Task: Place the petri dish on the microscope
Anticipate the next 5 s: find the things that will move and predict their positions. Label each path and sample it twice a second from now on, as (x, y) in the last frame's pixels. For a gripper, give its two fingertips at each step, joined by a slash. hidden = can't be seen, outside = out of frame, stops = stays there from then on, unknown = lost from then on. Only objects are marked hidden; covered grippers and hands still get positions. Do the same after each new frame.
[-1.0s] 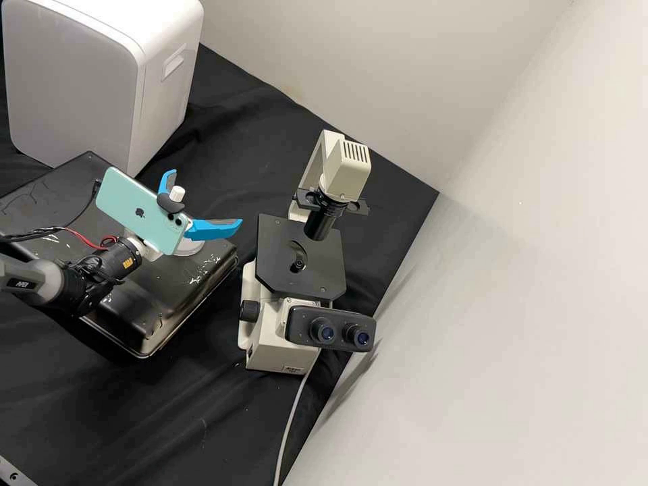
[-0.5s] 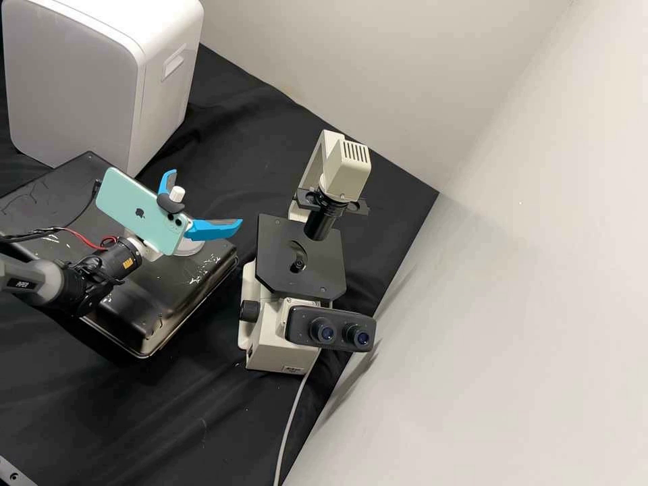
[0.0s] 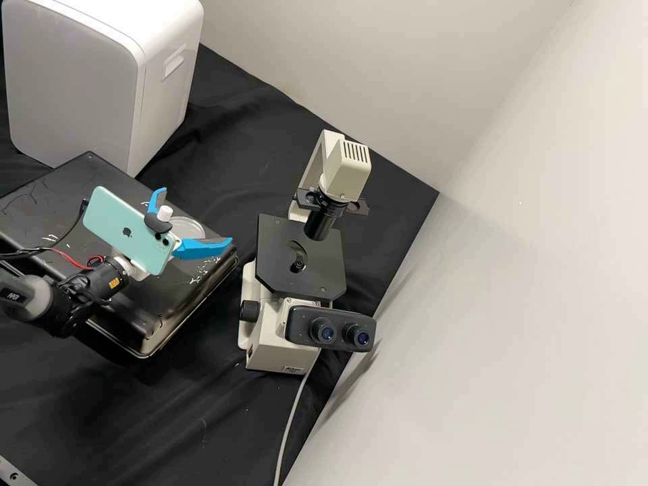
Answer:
blue two-finger gripper: (165, 188)/(232, 239) (160, 193)/(227, 244) (153, 197)/(220, 244) (155, 200)/(221, 245) (157, 202)/(223, 246) (160, 204)/(224, 247) (168, 205)/(224, 246) (176, 207)/(225, 245) (181, 208)/(225, 244) (177, 206)/(222, 243) (175, 197)/(222, 235)

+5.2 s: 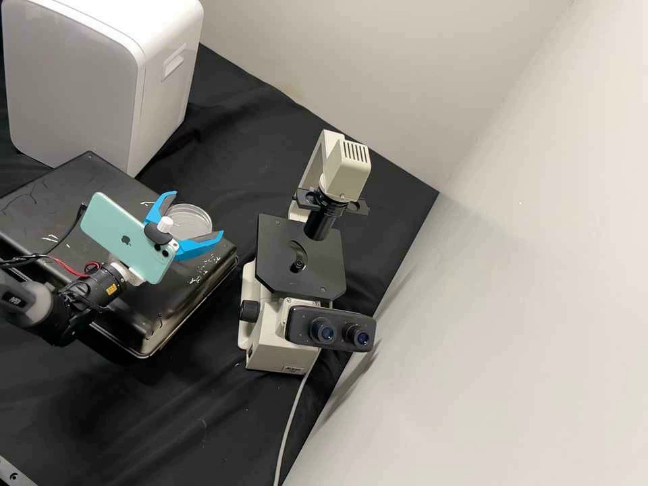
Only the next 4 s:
clear petri dish: (188, 224) (204, 229) (220, 235) (235, 240) (251, 248) (265, 249) (279, 246) (287, 244) (292, 242)
blue two-finger gripper: (176, 192)/(223, 231) (194, 197)/(238, 238) (212, 202)/(254, 246) (229, 207)/(270, 253) (248, 214)/(285, 262) (262, 216)/(298, 262) (275, 214)/(310, 259) (283, 212)/(319, 256) (287, 212)/(322, 253)

